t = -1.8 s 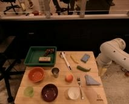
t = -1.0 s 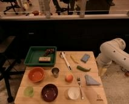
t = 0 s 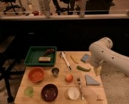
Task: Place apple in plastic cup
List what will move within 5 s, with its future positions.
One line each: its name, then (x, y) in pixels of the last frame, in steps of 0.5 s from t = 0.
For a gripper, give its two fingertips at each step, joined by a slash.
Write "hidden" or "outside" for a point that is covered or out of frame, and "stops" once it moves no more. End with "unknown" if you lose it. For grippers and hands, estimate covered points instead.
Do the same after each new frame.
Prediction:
robot's right gripper: (97, 75)/(86, 63) (95, 75)/(80, 68) (94, 74)/(78, 71) (89, 73)/(73, 71) (81, 71)/(67, 71) (79, 73)/(65, 72) (78, 77)/(64, 77) (74, 79)/(60, 79) (74, 79)/(61, 79) (76, 79)/(63, 79) (73, 80)/(65, 80)

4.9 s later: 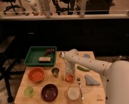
red apple: (70, 78) (71, 78) (72, 78) (70, 76) (63, 75) (59, 75) (56, 75) (53, 75) (48, 74) (44, 76) (42, 77)
robot's right gripper: (74, 79)/(64, 80) (71, 80)/(70, 80) (72, 79)/(71, 79) (71, 77)/(70, 77) (64, 77)/(63, 77) (59, 77)/(59, 77) (59, 77)/(58, 77) (52, 76)/(51, 76) (48, 75)/(47, 76) (44, 78)/(43, 78) (41, 79)/(40, 79)

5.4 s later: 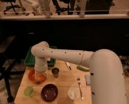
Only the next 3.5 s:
red apple: (42, 77) (38, 78) (33, 79) (28, 82) (28, 87) (28, 89) stops
robot's right gripper: (41, 79)/(40, 79) (39, 79)/(38, 79) (32, 80)/(31, 80) (28, 84)/(27, 84) (27, 89)/(26, 89) (27, 92)/(26, 92) (31, 92)/(22, 92) (35, 92)/(18, 91)

